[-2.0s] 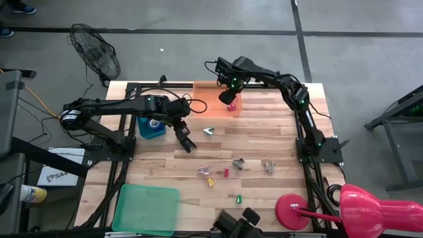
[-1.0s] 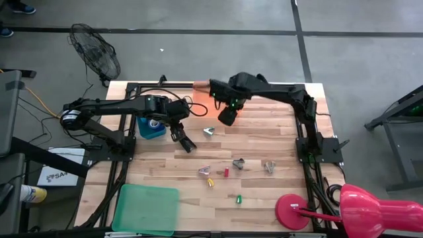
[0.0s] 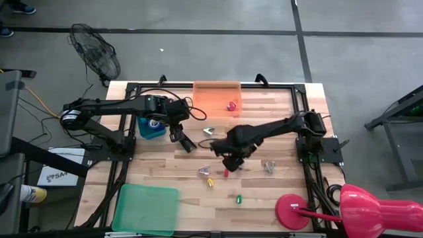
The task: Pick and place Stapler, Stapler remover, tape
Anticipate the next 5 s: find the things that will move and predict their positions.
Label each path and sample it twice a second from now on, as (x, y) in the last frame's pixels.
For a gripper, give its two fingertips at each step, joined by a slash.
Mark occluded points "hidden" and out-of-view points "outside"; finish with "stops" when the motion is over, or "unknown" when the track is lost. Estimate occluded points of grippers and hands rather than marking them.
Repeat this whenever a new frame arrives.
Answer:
robot's left gripper: (180, 121)/(182, 126) (180, 120)/(182, 126) (180, 121)/(182, 127) (180, 122)/(182, 128) (179, 122)/(181, 128) (179, 122)/(181, 128) (190, 130)/(190, 136) (189, 132)/(189, 138) (187, 131)/(187, 136) (188, 129)/(189, 134) (187, 122)/(189, 127)
robot's right gripper: (243, 160)/(248, 154) (242, 190)/(249, 187) (239, 195)/(246, 194) (235, 197)/(242, 196) (236, 199)/(243, 198) (236, 201)/(243, 199) (238, 198)/(240, 198) (234, 182)/(236, 182) (226, 137)/(227, 136) (230, 101)/(231, 100) (229, 101)/(230, 99)

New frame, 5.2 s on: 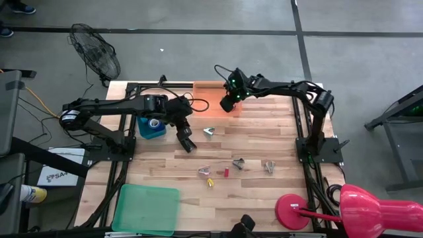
robot's right gripper: (223, 101)/(224, 100) (224, 103)/(225, 101) (224, 103)/(227, 101) (227, 110)/(229, 107) (224, 132)/(227, 129) (226, 151)/(230, 148) (231, 168)/(236, 166) (227, 171)/(236, 168) (225, 175)/(234, 173) (226, 175)/(233, 173) (230, 176)/(232, 175)

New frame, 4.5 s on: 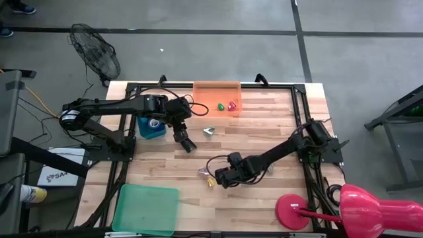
robot's right gripper: (226, 175)/(233, 173) (230, 176)/(232, 175) (229, 178)/(233, 173) (226, 171)/(229, 167) (227, 174)/(230, 169) (228, 173)/(229, 171) (219, 169)/(220, 167) (222, 130)/(222, 128) (224, 94)/(225, 92) (225, 91)/(227, 89) (227, 93)/(230, 91)

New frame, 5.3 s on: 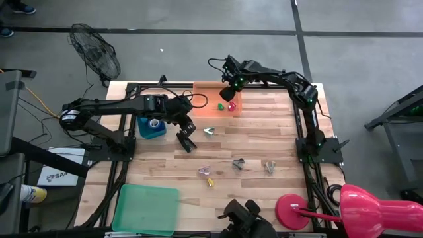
robot's right gripper: (228, 95)/(232, 91) (226, 97)/(230, 93) (221, 94)/(224, 89) (206, 122)/(207, 115) (219, 134)/(222, 129) (244, 154)/(248, 151) (255, 171)/(261, 171) (271, 172)/(278, 172) (267, 172)/(274, 171) (268, 169)/(274, 167) (266, 166)/(272, 164)

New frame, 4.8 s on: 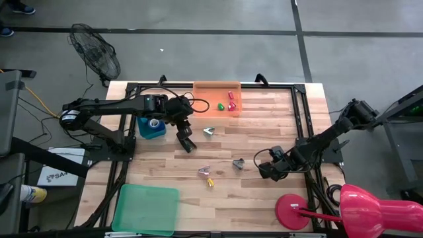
silver-grey staple remover: hidden hidden hidden hidden hidden hidden (224, 125) (218, 125) (215, 124) stops
robot's left gripper: (188, 119)/(190, 124) (188, 119)/(190, 124) (189, 118)/(191, 124) (197, 120)/(198, 126) (214, 118)/(214, 124) (218, 118)/(217, 125) (217, 120)/(217, 126) (216, 120)/(215, 127) (216, 118)/(215, 128) (216, 119)/(215, 128) (214, 125)/(214, 128)
robot's right gripper: (266, 167)/(273, 165) (265, 165)/(272, 163) (267, 165)/(270, 164) (255, 166)/(257, 164) (236, 148)/(236, 146) (230, 135)/(230, 132) (224, 130)/(224, 127) (220, 130)/(220, 126) (219, 129)/(219, 125) (216, 128)/(216, 124) (215, 130)/(215, 126)

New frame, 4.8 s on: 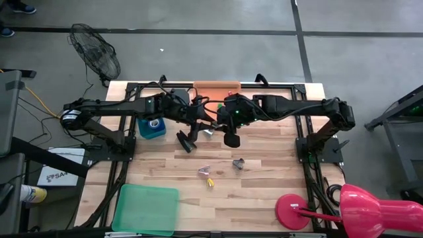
silver-grey staple remover: (213, 124) (212, 126) (210, 127) hidden hidden hidden (139, 200) (133, 201) stops
robot's left gripper: (215, 123)/(215, 127) (214, 125)/(214, 128) (210, 126)/(210, 129) (185, 148)/(185, 150) (161, 172)/(161, 174) (149, 187)/(151, 189) (138, 199)/(141, 200) (129, 200)/(133, 201) (126, 201)/(137, 205) (140, 195)/(151, 198) (165, 168)/(172, 174)
robot's right gripper: (216, 129)/(216, 125) (214, 129)/(214, 125) (219, 129)/(220, 123) (229, 127)/(231, 120) (230, 124)/(231, 117) (233, 119)/(234, 113) (232, 114)/(233, 108) (233, 113)/(233, 106) (235, 113)/(235, 106) (244, 117)/(244, 111) (250, 141)/(250, 136)

